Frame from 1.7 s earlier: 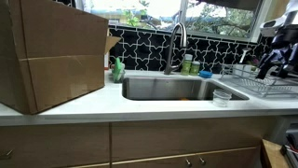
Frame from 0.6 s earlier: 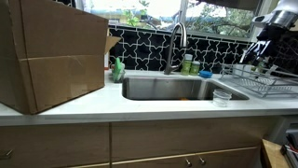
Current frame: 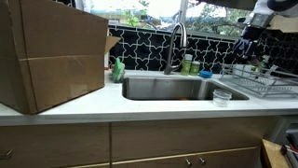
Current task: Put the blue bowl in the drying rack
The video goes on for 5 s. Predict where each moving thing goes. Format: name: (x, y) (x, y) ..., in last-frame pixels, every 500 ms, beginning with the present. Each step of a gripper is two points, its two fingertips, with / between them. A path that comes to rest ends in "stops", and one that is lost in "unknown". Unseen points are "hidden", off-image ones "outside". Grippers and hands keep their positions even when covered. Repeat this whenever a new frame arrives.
blue bowl: (205, 74) (205, 74) (205, 74) (205, 74) (205, 74) (205, 74) (205, 74) (206, 74) (208, 73) (211, 69) (215, 61)
gripper: (232, 59)/(240, 63) (232, 58)/(237, 62) (223, 58)/(221, 63) (216, 63)/(212, 68) (214, 64)/(211, 69) (215, 67)/(210, 71) (210, 70)/(205, 74) (206, 74)/(203, 76) (205, 75)/(205, 76) (206, 70)/(206, 70) (211, 61)/(210, 61)

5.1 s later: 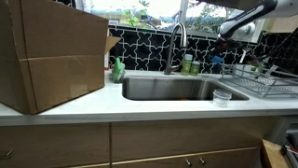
blue bowl: (216, 59) (217, 57) (229, 58) (238, 59) (242, 61) (242, 62) (245, 62) (249, 62) (252, 62) (252, 65) (252, 68)
gripper: (211, 59)/(210, 59) (212, 55)/(212, 55) (226, 54)/(226, 54) (238, 54)/(238, 54) (241, 56)/(241, 55) (241, 56)/(241, 56) (244, 56)/(244, 55) (250, 53)/(250, 52) (252, 56)/(252, 55) (257, 60)/(257, 60) (253, 61)/(253, 60)

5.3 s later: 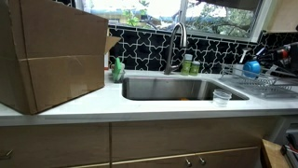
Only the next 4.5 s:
blue bowl: (251, 69) (249, 72) (250, 74) (252, 77) stops
gripper: (249, 63)/(249, 63) (246, 67)/(245, 67) (246, 69)/(246, 68) (247, 72)/(246, 71) (248, 77)/(244, 69) (252, 76)/(246, 64) (264, 69)/(255, 58) (273, 58)/(261, 52) (277, 53)/(264, 51) (280, 47)/(267, 47)

